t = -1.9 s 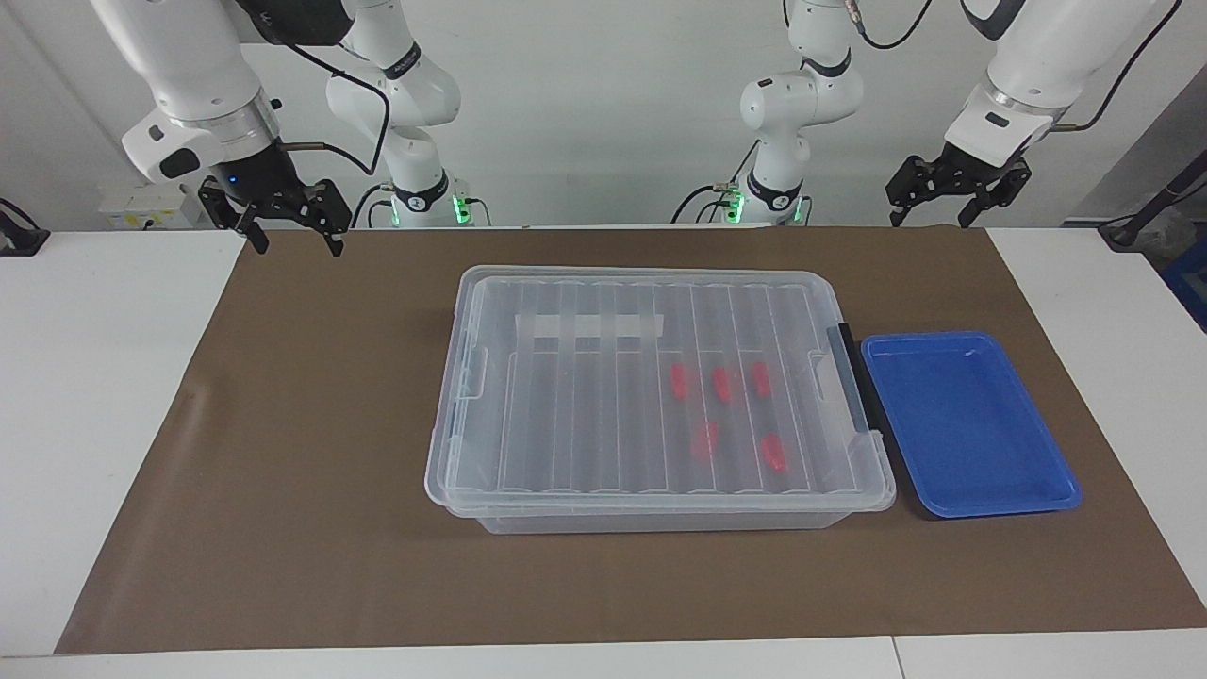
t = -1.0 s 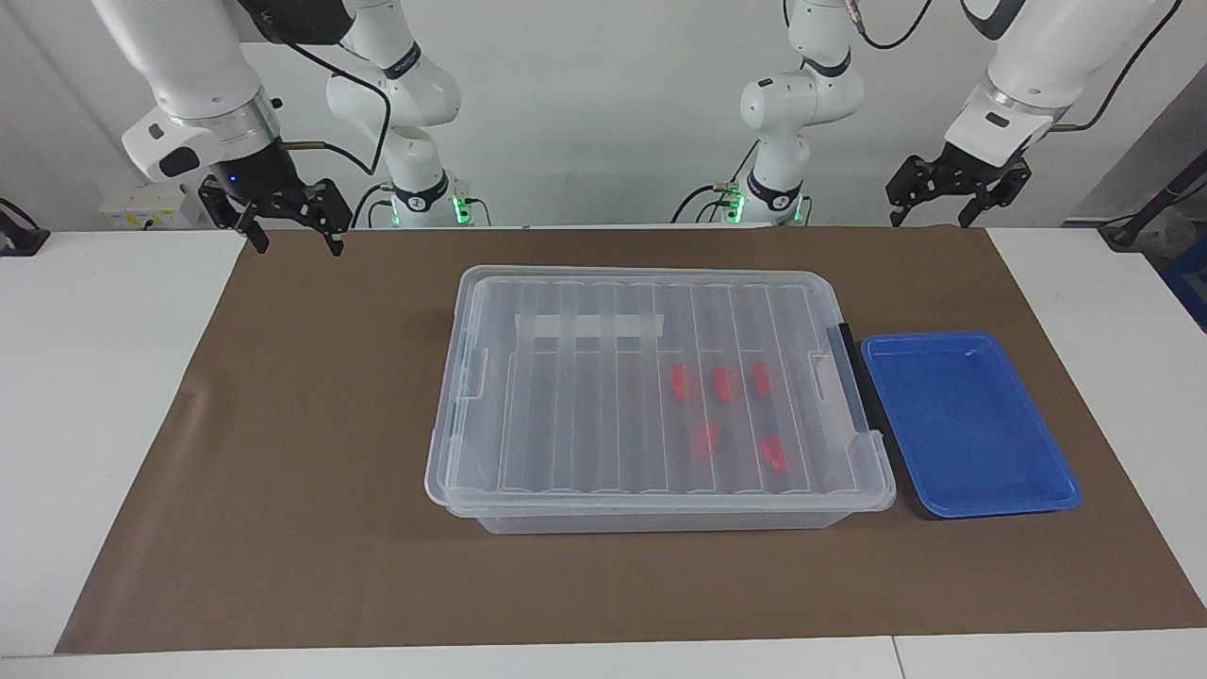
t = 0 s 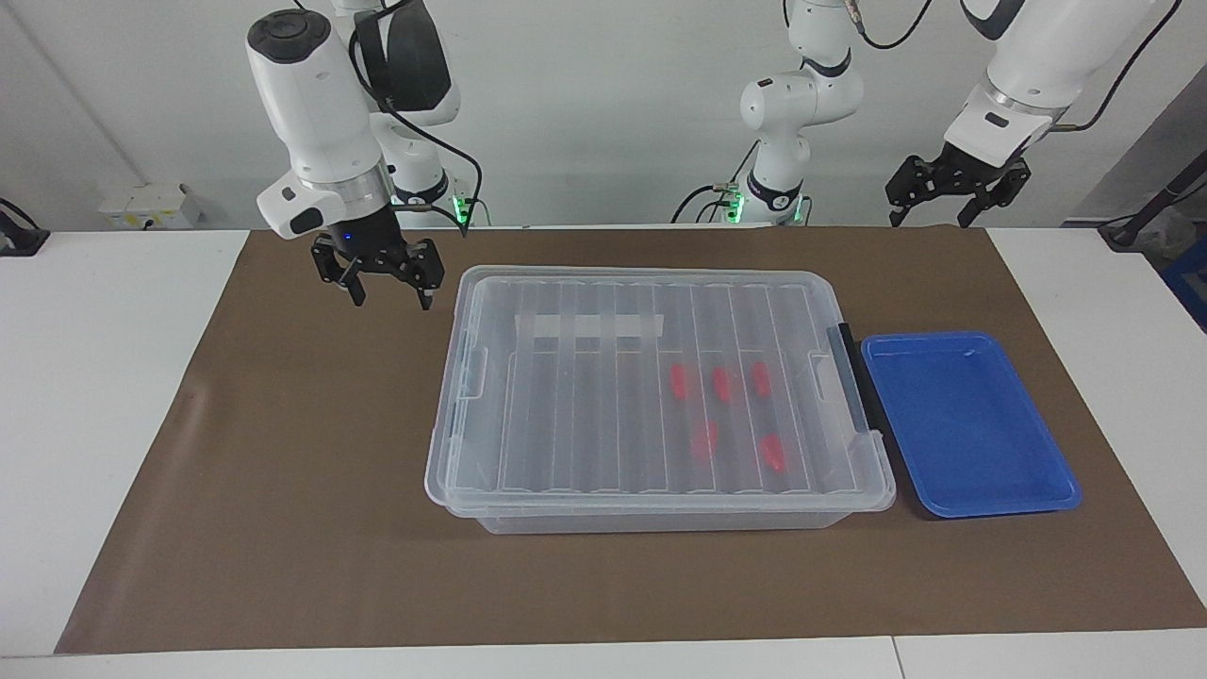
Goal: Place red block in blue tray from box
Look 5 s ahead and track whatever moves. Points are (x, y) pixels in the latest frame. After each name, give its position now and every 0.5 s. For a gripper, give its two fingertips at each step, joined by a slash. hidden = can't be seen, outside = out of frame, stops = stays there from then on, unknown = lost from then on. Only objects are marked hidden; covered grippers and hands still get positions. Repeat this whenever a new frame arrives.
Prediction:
clear plastic lid: (653, 385) (653, 385) (653, 385) (649, 385) (628, 385) (598, 385) (553, 384) (516, 383) (492, 382) (476, 381) (475, 381)
robot's left gripper: (900, 221)/(963, 221) (900, 221)/(963, 221) (899, 221)/(963, 221) (892, 222)/(955, 221) (862, 240)/(920, 229) (829, 267)/(886, 256) (776, 335)/(833, 325) (768, 387)/(823, 375) (771, 437)/(823, 421) (761, 456)/(809, 441) (752, 455)/(797, 440)
robot's right gripper: (362, 301)/(424, 305) (395, 338)/(453, 341) (417, 352)/(473, 354) (416, 354)/(472, 356) (391, 360)/(447, 361) (347, 369)/(406, 366) (303, 374)/(364, 366) (258, 376)/(321, 363) (240, 376)/(302, 360) (231, 375)/(294, 359) (230, 347)/(296, 335)

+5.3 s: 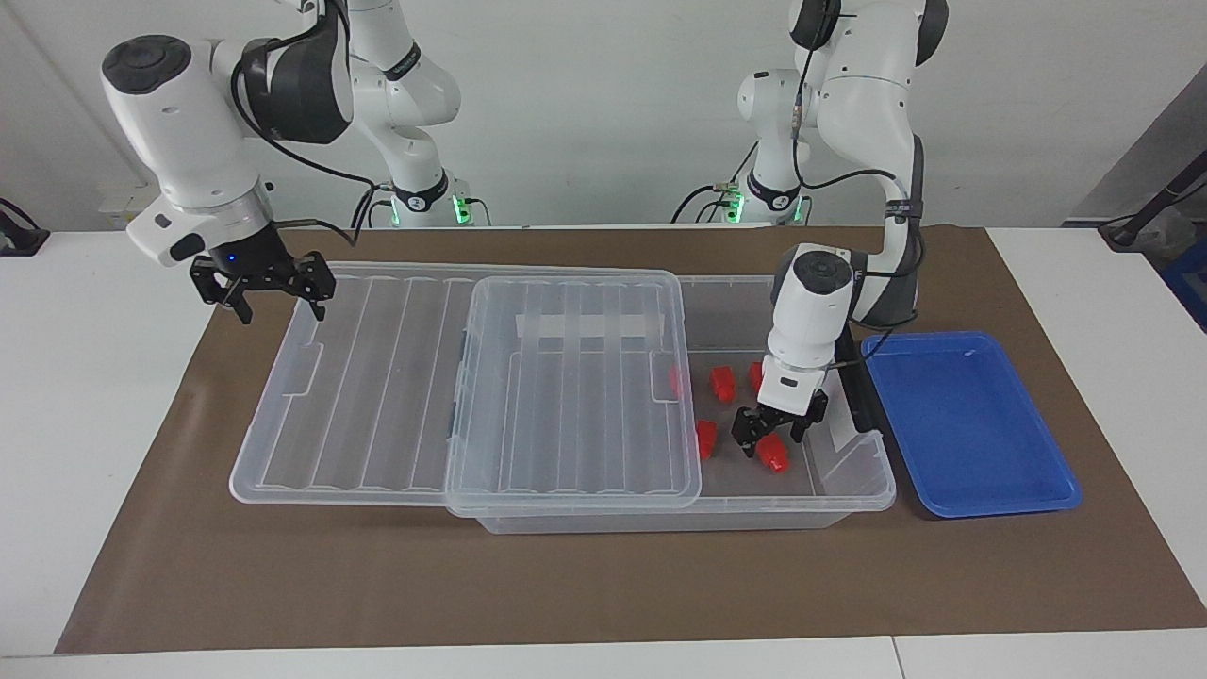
red block: (773, 453) (772, 453) (769, 456) (780, 455) (802, 425) (830, 372) (913, 358) (1011, 355) (995, 382) (956, 416) (939, 427)
robot's left gripper: (752, 455)/(796, 441) (745, 456)/(786, 442) (755, 456)/(773, 450) (768, 456)/(786, 450) (790, 428)/(808, 420) (810, 373)/(828, 363) (901, 331)/(922, 323) (1010, 337)/(1034, 335) (977, 380)/(999, 379) (942, 414)/(962, 412) (926, 426)/(944, 424)
robot's right gripper: (249, 319)/(317, 316) (268, 283)/(336, 290) (262, 247)/(330, 256) (260, 243)/(328, 252) (259, 243)/(326, 252) (258, 242)/(325, 251) (249, 244)/(317, 253) (213, 296)/(279, 304) (202, 365)/(252, 369) (224, 389)/(225, 390) (244, 392)/(244, 392)

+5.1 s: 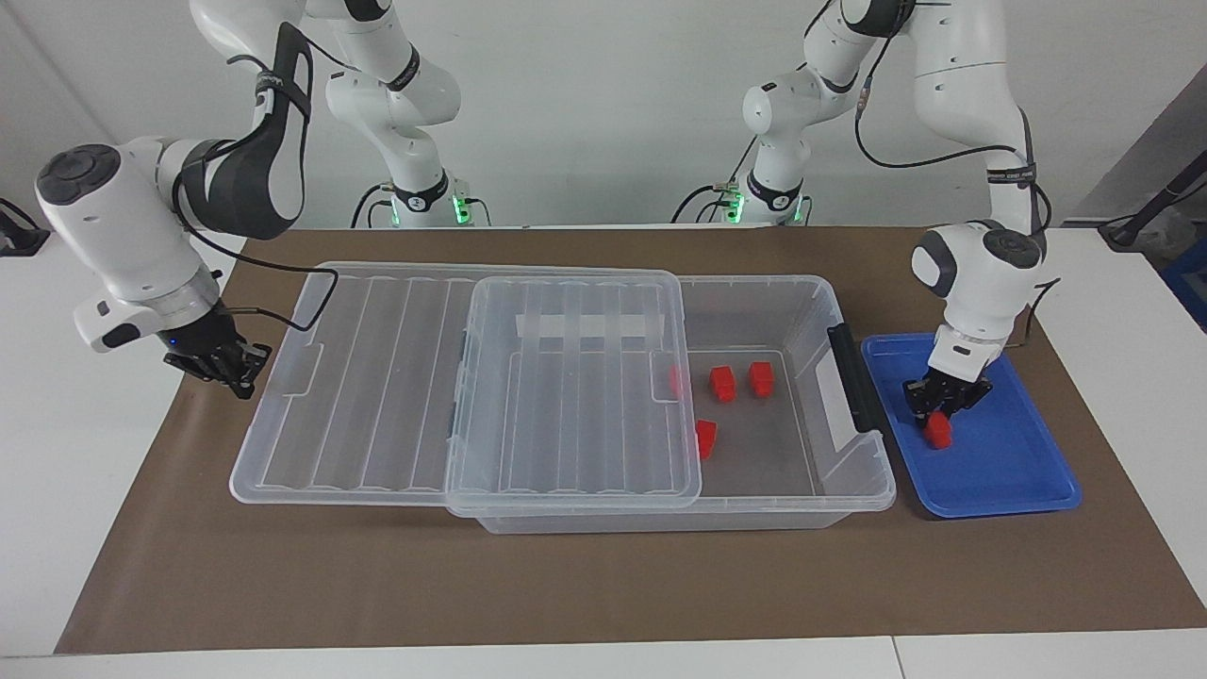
clear plastic lid: (475, 381) (501, 381) (553, 382) (605, 383) (638, 385) (649, 385) stops
robot's left gripper: (926, 426)/(944, 424) (917, 426)/(958, 421) (931, 412)/(984, 406) (950, 362)/(1005, 356) (963, 286)/(1027, 279) (962, 286)/(1026, 279) (944, 285)/(1009, 280) (942, 282)/(1008, 278) (914, 282)/(979, 278) (927, 280)/(991, 275) (924, 277)/(990, 272)
robot's right gripper: (248, 393)/(248, 393) (287, 395)/(288, 395) (347, 390)/(347, 390) (398, 381)/(399, 381) (428, 375)/(429, 375) (437, 373)/(438, 373) (425, 365)/(425, 365) (342, 338)/(384, 337) (280, 298)/(346, 305) (260, 254)/(325, 263) (259, 245)/(326, 254)

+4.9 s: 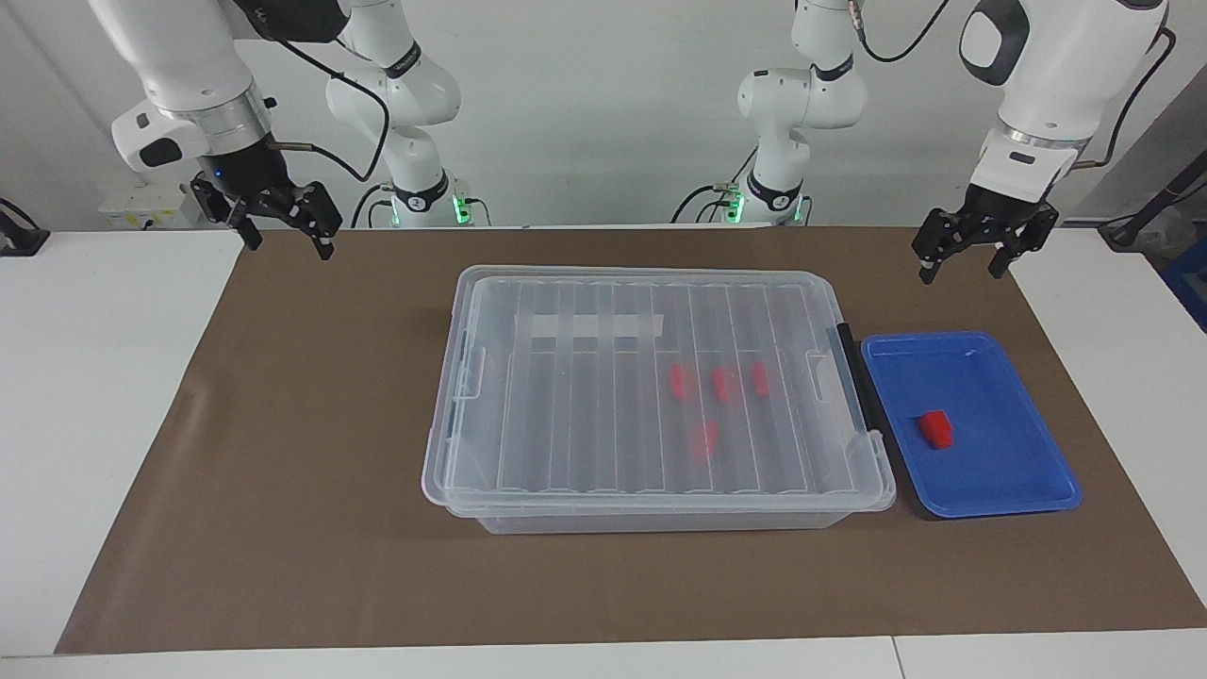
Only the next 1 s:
robot's left gripper: (932, 278)/(996, 272) (913, 272)/(978, 266) (912, 252)/(977, 247)

